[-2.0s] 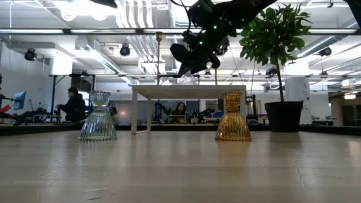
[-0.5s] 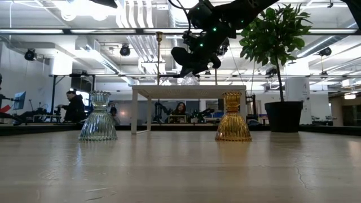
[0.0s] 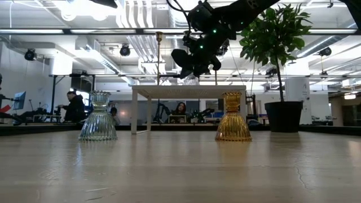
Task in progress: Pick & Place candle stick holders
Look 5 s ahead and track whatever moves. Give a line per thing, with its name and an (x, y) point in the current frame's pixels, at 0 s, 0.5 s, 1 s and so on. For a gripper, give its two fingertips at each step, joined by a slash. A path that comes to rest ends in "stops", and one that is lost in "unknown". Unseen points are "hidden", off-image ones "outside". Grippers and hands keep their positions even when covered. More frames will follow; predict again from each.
robot's right gripper: (181, 79)/(188, 80) (179, 79)/(186, 79) (178, 79)/(188, 80) (179, 79)/(190, 80) (180, 77)/(194, 79) (185, 69)/(197, 71) (198, 52)/(210, 57) (209, 24)/(220, 34) (240, 14)/(253, 28) (244, 79)/(258, 84) (228, 103)/(244, 103)

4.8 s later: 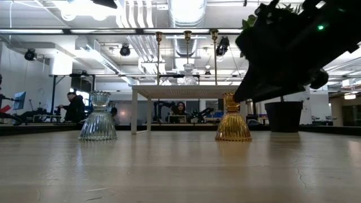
amber glass candlestick holder: (233, 117) (233, 117) (233, 117) (233, 117) (233, 117) (233, 117) (233, 117) (234, 117) (235, 116) (235, 102) (234, 84)
robot's left gripper: (113, 7)/(118, 9) (114, 8)/(120, 11) (119, 12)/(124, 15) (120, 8)/(123, 15) outside outside (82, 17)/(82, 9) (75, 23)/(71, 12) (75, 24)/(66, 10) (79, 45)/(70, 30) (82, 59)/(74, 45)
robot's right gripper: (234, 99)/(250, 99) (226, 112)/(244, 112) (221, 112)/(245, 109) (222, 112)/(245, 110) (222, 112)/(245, 110) (221, 113)/(244, 109) (219, 112)/(242, 109) (219, 113)/(238, 111) (226, 113)/(234, 112) (228, 110)/(236, 109) (227, 93)/(235, 93)

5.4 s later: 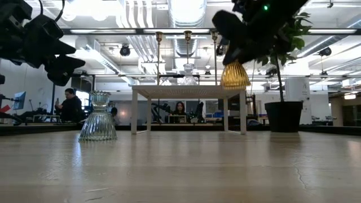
amber glass candlestick holder: (234, 70) (234, 52) (231, 54) (226, 58) (222, 66) (223, 69) (224, 72) stops
robot's left gripper: (84, 66)/(75, 54) (88, 69)/(82, 59) stops
robot's right gripper: (224, 64)/(232, 65) (226, 47)/(233, 48) (223, 52)/(229, 52) (218, 53)/(224, 53) (214, 63)/(219, 63) (216, 67)/(221, 67) (218, 70)/(224, 71) (218, 71)/(223, 72) (216, 71)/(225, 72) (214, 70)/(228, 72) (212, 65)/(229, 67)

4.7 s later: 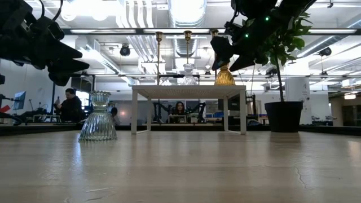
robot's left gripper: (88, 70)/(82, 59) (88, 70)/(82, 59) (88, 69)/(82, 59) (88, 69)/(82, 59) (88, 69)/(82, 59) (88, 69)/(82, 59) (88, 69)/(82, 59) (88, 69)/(83, 59) (90, 69)/(85, 58) (75, 87)/(67, 77) (70, 112)/(62, 103)
robot's right gripper: (213, 69)/(229, 71) (219, 58)/(235, 61) (239, 23)/(251, 39) (257, 40)/(261, 49) (269, 63)/(269, 63) (285, 59)/(284, 59) (285, 53)/(285, 53) stops

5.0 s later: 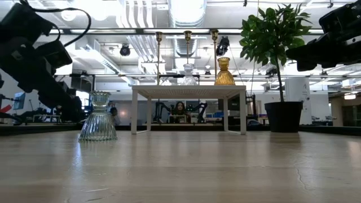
pale green glass candlestick holder: (99, 116) (99, 116) (99, 116) (99, 116) (98, 116) (103, 109) (110, 88) (133, 62) (153, 60) (156, 70) (155, 72)
robot's left gripper: (70, 111)/(62, 102) (85, 116)/(73, 107) (100, 111)/(87, 101) (111, 112)/(99, 102) (113, 117)/(104, 110) (118, 108)/(114, 104) (122, 93)/(119, 86) (143, 47)/(144, 43) (156, 59)/(159, 56) (161, 69)/(164, 67) (160, 72)/(163, 71)

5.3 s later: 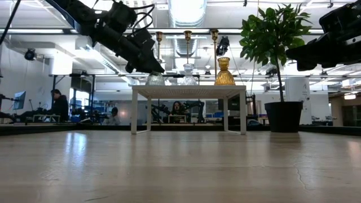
robot's left gripper: (160, 74)/(163, 72) (160, 75)/(163, 72) (160, 75)/(164, 72) (156, 79)/(163, 75) (155, 77)/(163, 73) (147, 71)/(154, 67) (112, 74)/(116, 65) (38, 43)/(22, 3) outside outside outside

